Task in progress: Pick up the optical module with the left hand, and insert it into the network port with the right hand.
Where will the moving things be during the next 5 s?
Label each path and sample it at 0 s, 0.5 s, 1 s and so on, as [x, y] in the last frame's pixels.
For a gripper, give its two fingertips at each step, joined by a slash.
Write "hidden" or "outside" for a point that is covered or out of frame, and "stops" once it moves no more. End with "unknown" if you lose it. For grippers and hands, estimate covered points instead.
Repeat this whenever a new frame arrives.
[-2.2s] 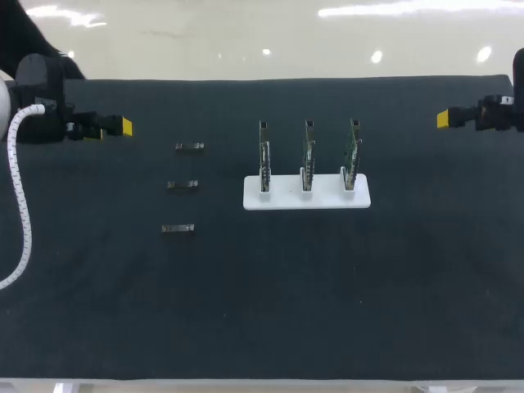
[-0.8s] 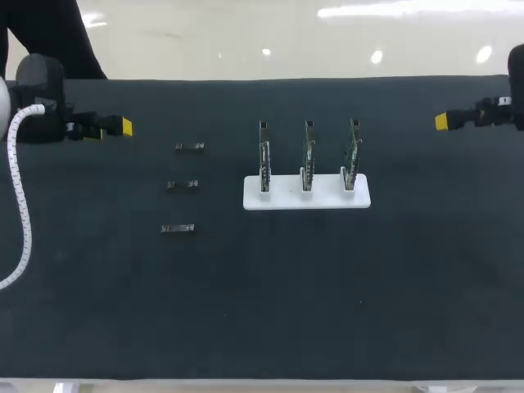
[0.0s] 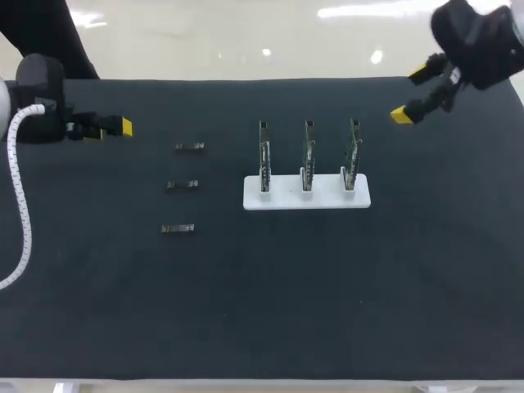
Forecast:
robot's left gripper: [96, 135]/[133, 131] [96, 135]/[133, 130] [96, 135]/[133, 131] [96, 135]/[133, 131] [96, 135]/[133, 131] [104, 141]/[140, 147] [108, 149]/[132, 179] [113, 135]/[123, 179] [123, 130]/[122, 176] [142, 155]/[137, 198] [151, 161]/[145, 202]
robot's right gripper: [398, 117]/[415, 83] [396, 112]/[410, 79] [411, 96]/[406, 56] [374, 96]/[366, 62] [353, 105]/[349, 72] [355, 109]/[352, 75] stops

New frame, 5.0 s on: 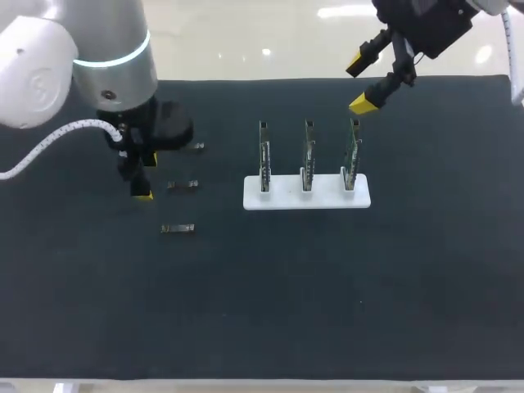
small metal optical module: [178, 228] [178, 228] [178, 228] [178, 228] [178, 228] [178, 228] [177, 227] [177, 208] [169, 170] [156, 138] [151, 123]
robot's left gripper: [151, 161]/[145, 202] [158, 167]/[152, 207] [154, 191]/[147, 231] [162, 202]/[158, 241] [164, 208]/[160, 246] [167, 211]/[164, 250] [169, 218]/[167, 246] [163, 211]/[162, 227] [158, 172]/[154, 186] [153, 132]/[146, 145] [149, 132]/[142, 145]

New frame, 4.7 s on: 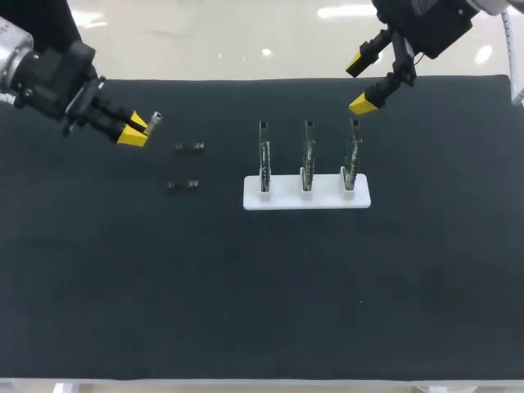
small metal optical module: [151, 128] [151, 120] [196, 104] [242, 91] [259, 88] [268, 82] stops
robot's left gripper: [150, 131]/[143, 144] [153, 123]/[145, 137] [202, 95]/[196, 110] [246, 95]/[244, 111] [262, 91]/[262, 106] [272, 85]/[271, 100] stops
robot's right gripper: [355, 109]/[352, 75] [355, 109]/[352, 75] [355, 109]/[352, 75] [355, 109]/[352, 75] [355, 109]/[352, 75] [355, 109]/[352, 75] [355, 109]/[352, 75] [336, 98]/[339, 66] [290, 81]/[298, 51] [269, 83]/[278, 50] [266, 88]/[276, 53]

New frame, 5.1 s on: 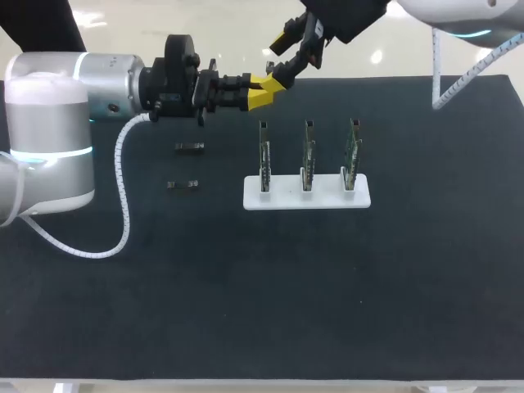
small metal optical module: [269, 80] [270, 81] [270, 82] [271, 84] [273, 84] [270, 82] [265, 78] [264, 78] [265, 88] [266, 100] [266, 107]
robot's left gripper: [273, 84]/[271, 99] [273, 84]/[271, 99] [273, 85]/[271, 100] [273, 75]/[269, 110] [225, 76]/[216, 111] [178, 81]/[162, 115] [169, 78]/[150, 112] stops
robot's right gripper: [267, 88]/[276, 53] [269, 81]/[272, 65] [272, 75]/[273, 70] [273, 77]/[274, 72] [276, 77]/[277, 72] [272, 75]/[273, 69] [265, 71]/[266, 66] [265, 72]/[266, 66] [269, 82]/[269, 77] [266, 96]/[266, 91] [269, 105]/[269, 99]

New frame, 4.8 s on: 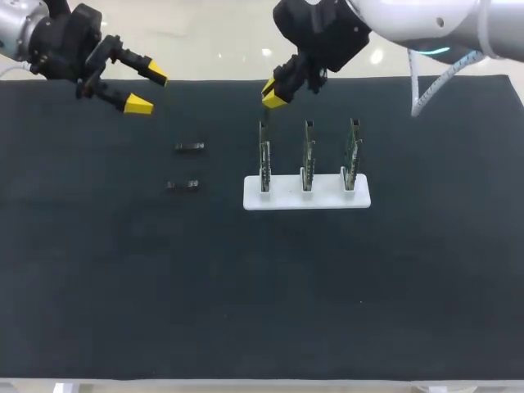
small metal optical module: [266, 107] [266, 108] [265, 108] [264, 109] [264, 111] [264, 113] [263, 116] stops
robot's right gripper: [268, 103]/[268, 98] [269, 106]/[269, 100] [268, 103]/[267, 97] [266, 103]/[266, 97] [267, 105]/[266, 99] [266, 108]/[266, 102] [267, 109]/[267, 104] [267, 110]/[267, 103] [264, 120]/[264, 90] [265, 105]/[266, 88] [261, 100]/[261, 100]

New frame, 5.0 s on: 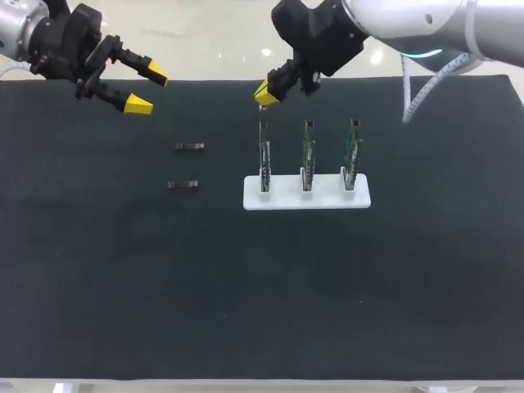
small metal optical module: [263, 120] [263, 120] [263, 126] [263, 130] stops
robot's right gripper: [261, 100]/[261, 100] [258, 103]/[258, 103] [259, 109]/[259, 109] [259, 116]/[259, 116] [258, 118]/[258, 118] [258, 118]/[258, 117] [281, 93]/[281, 92] [338, 92]/[338, 92] [387, 90]/[387, 90] [407, 89]/[405, 84] [412, 99]/[399, 71]

